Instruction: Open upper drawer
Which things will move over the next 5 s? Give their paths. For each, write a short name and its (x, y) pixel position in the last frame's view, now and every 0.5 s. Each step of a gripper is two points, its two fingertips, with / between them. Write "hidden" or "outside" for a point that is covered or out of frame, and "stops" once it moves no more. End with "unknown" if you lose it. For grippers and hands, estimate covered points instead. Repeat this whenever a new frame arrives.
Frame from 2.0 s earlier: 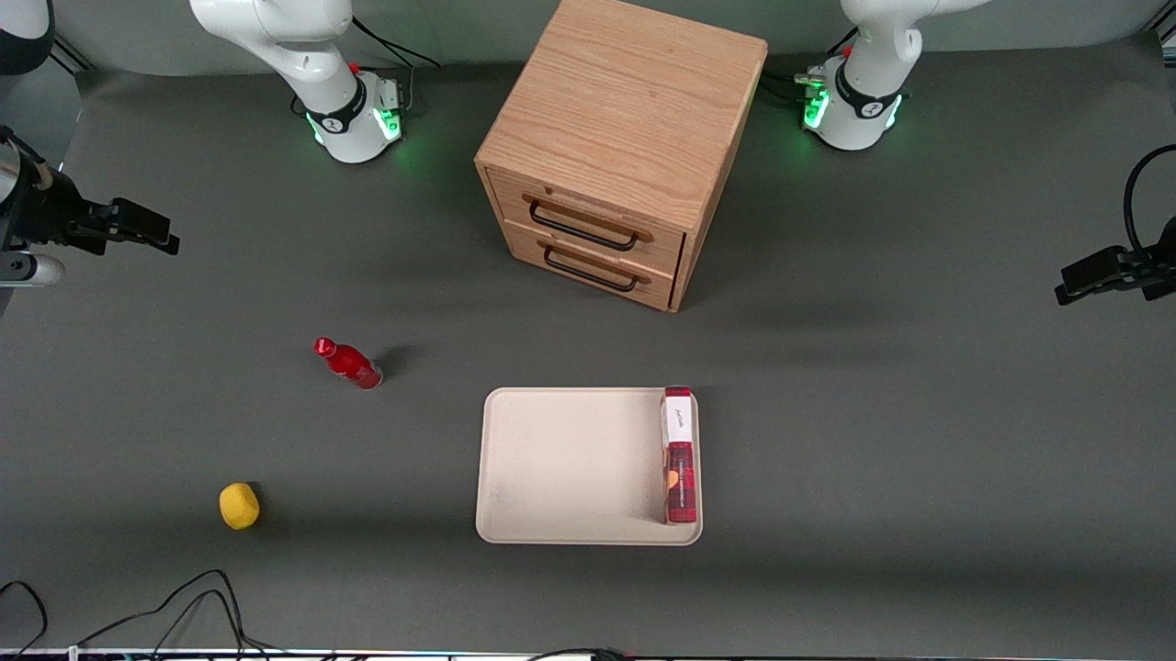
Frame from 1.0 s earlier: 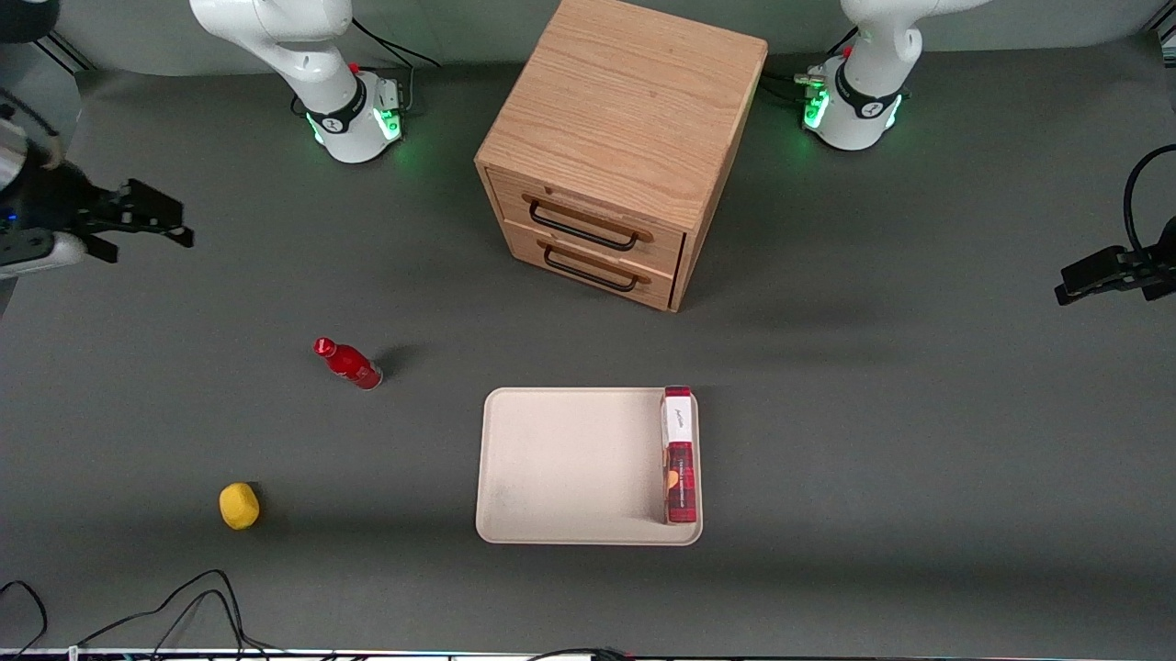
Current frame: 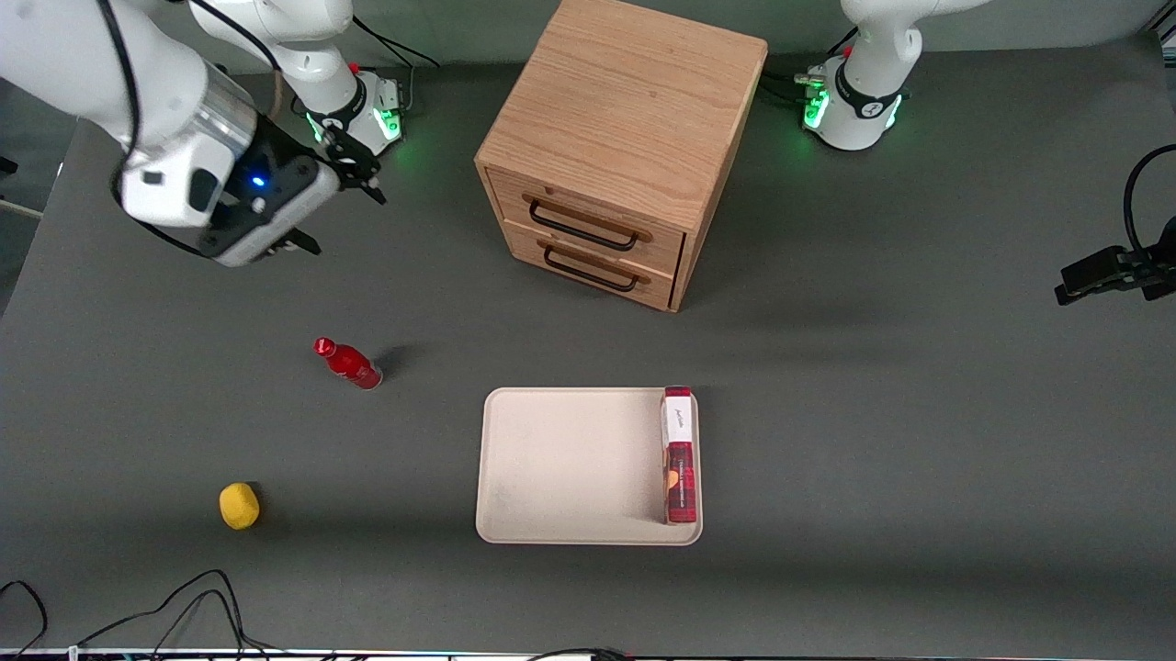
gripper: (321, 247)/(380, 201) (400, 273)/(449, 218) (498, 290)/(538, 236) (534, 279)/(565, 226) (549, 273)/(573, 219) (552, 279)/(577, 227) (555, 284)/(579, 231) (562, 290)/(588, 239) (562, 301)/(588, 251) (562, 303)/(588, 253) (557, 310)/(584, 260)

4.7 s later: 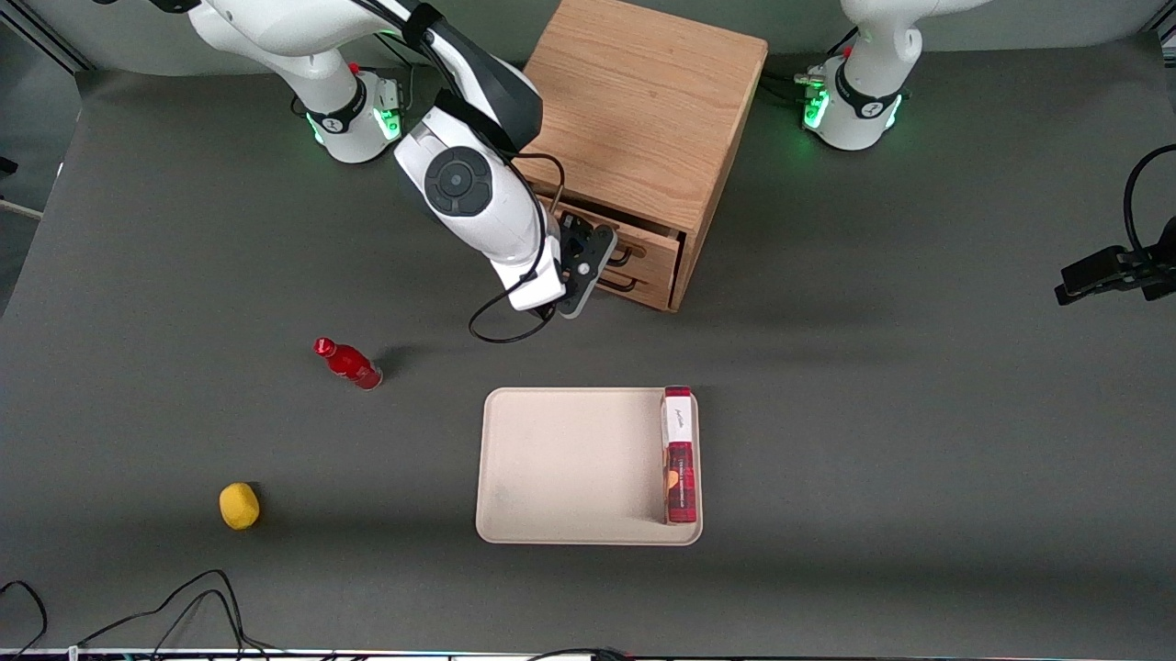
upper wooden drawer with black handle: (606, 173) (603, 183) (597, 195) (592, 210) (586, 223) (580, 236) (574, 249) (569, 260) (563, 273) (559, 282) (557, 288)
gripper: (560, 305)/(587, 255) (553, 316)/(581, 266) (540, 328)/(570, 278) (530, 345)/(561, 294) (526, 363)/(557, 313) (514, 378)/(547, 328) (509, 392)/(541, 342) (506, 405)/(538, 354) (495, 419)/(529, 368) (489, 424)/(524, 374) (480, 432)/(516, 382)

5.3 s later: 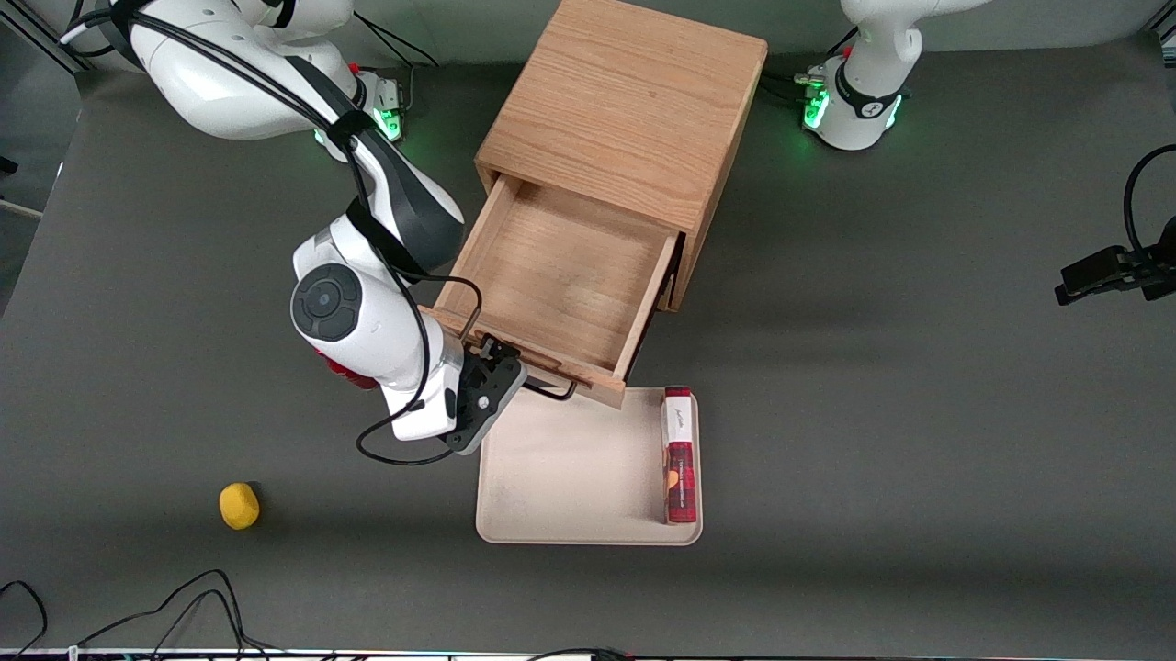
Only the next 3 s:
gripper: (478, 431)/(515, 381) (470, 425)/(511, 377) (431, 409)/(477, 360) (308, 324)/(367, 277) (226, 264)/(294, 234) (150, 246)/(222, 236) (116, 238)/(183, 235)

